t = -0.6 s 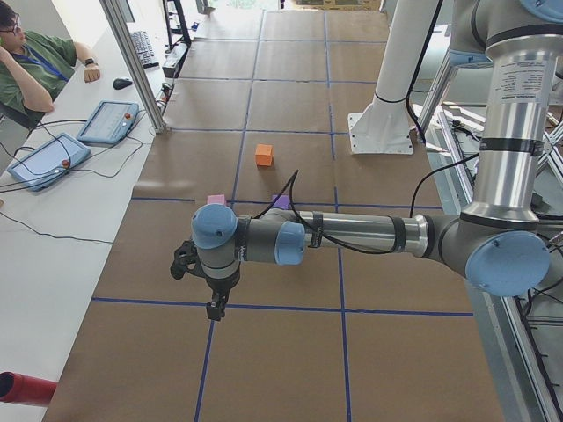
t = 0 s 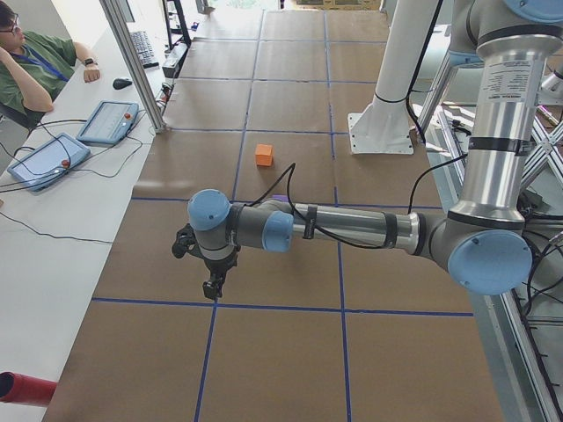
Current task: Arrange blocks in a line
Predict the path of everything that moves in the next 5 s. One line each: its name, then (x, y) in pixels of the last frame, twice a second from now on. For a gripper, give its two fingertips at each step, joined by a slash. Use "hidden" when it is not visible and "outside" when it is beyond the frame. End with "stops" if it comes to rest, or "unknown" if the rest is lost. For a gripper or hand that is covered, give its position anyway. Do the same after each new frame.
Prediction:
orange block: (264, 155) (264, 155) (264, 155) (264, 155) (264, 155) (263, 158) (253, 176) (245, 192) (246, 198) (247, 203) (247, 206)
black robot gripper: (211, 299)/(215, 295) (224, 250)/(227, 246) (237, 201)/(239, 197) (249, 159)/(250, 155) (256, 161)/(257, 155) (261, 164)/(262, 157) (251, 183)/(252, 175) (241, 200)/(243, 192) (233, 205)/(235, 198) (225, 211)/(228, 205) (219, 239)/(222, 233)

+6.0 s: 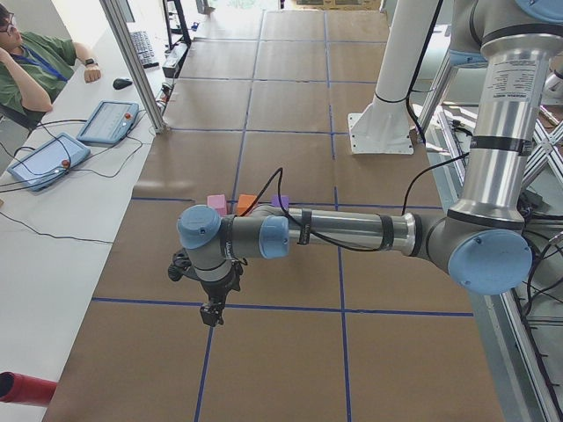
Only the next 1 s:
black robot gripper: (210, 326)/(216, 323) (213, 319)/(218, 315) (215, 314)/(219, 309)

